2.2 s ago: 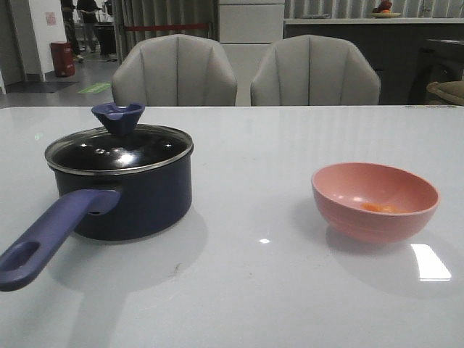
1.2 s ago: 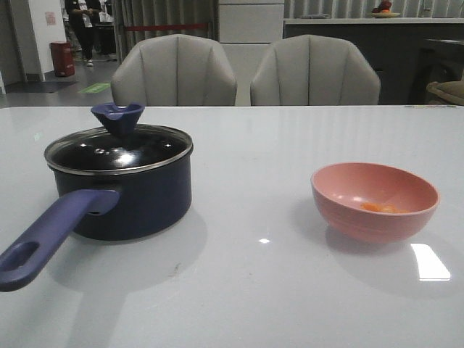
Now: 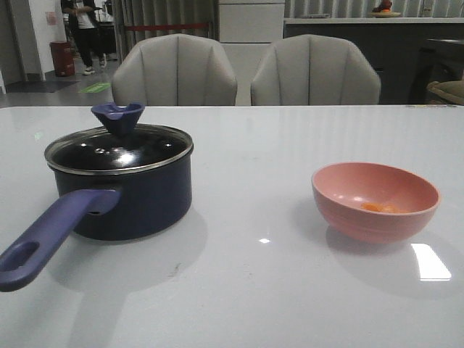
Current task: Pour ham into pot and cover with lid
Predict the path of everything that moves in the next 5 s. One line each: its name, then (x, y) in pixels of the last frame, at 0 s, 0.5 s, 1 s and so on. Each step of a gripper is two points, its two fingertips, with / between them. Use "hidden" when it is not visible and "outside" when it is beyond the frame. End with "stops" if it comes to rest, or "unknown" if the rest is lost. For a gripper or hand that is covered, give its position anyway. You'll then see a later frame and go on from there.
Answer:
glass lid with blue knob: (119, 144) (119, 144) (119, 144) (119, 144) (119, 144) (119, 144) (119, 144) (117, 131) (71, 98) (13, 123) (4, 159)
robot's left gripper: outside outside outside/(48, 68) (120, 90)/(171, 84) (169, 131)/(217, 129) (170, 156)/(217, 155) (176, 160)/(211, 160) (178, 147)/(213, 146) (122, 113)/(159, 116) (10, 143)/(55, 141) outside/(39, 227)

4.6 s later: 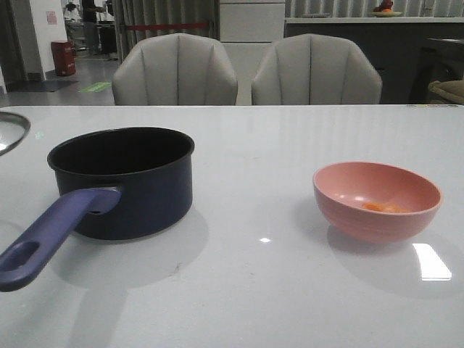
glass lid with blue knob: (4, 133) (4, 166) (4, 200) (4, 212) stops
robot's left gripper: outside/(41, 169) outside/(40, 239) outside/(46, 247) outside/(50, 167) outside/(51, 88) outside outside outside outside stops
robot's right gripper: outside outside outside outside outside outside outside outside outside outside (422, 134)/(463, 140)

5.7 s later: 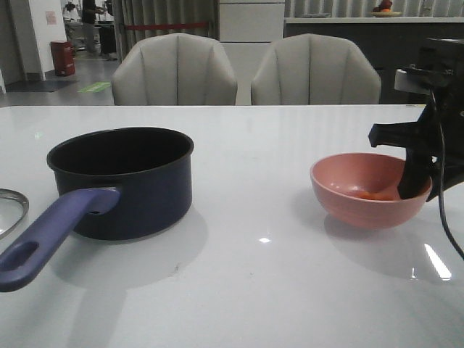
pink bowl: (371, 190) (296, 79) (165, 37) (121, 73) (122, 54) (122, 34) (244, 67) (370, 129) (390, 185) (390, 197) (389, 198)
orange ham slices: (376, 197) (294, 95) (165, 71) (136, 117) hidden hidden hidden hidden hidden hidden hidden
robot's right gripper: (404, 155)/(419, 158) (324, 30)/(337, 32) outside outside (131, 7)/outside outside outside (415, 98)/(430, 100) (414, 147)/(430, 149) (410, 102)/(442, 104) outside

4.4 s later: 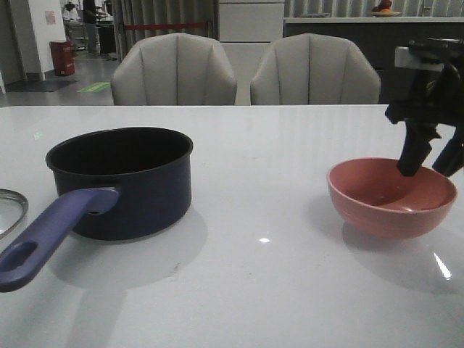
glass lid with blue knob: (4, 212) (4, 212) (4, 212) (4, 212) (4, 212) (4, 212) (4, 212) (4, 212) (5, 142) (89, 112) (115, 132)
robot's left gripper: outside outside outside outside outside outside/(19, 186) outside/(51, 221) outside/(43, 250) (3, 167)/(46, 163) (155, 138)/(190, 139) (180, 157)/(213, 159)
robot's right gripper: (404, 130)/(435, 133) outside outside outside stops

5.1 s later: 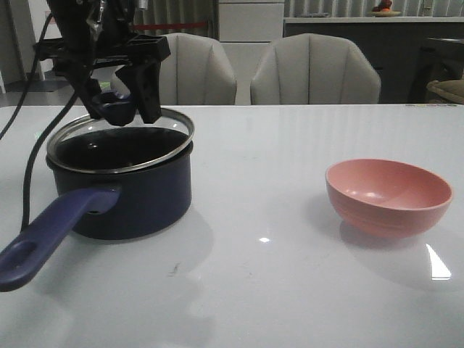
robot's left gripper: (183, 154)/(215, 156) (182, 164)/(215, 166) (179, 156)/(212, 158) (178, 157)/(217, 160) (162, 81)/(207, 81) (61, 18)/(126, 15) outside/(1, 123) outside outside stops

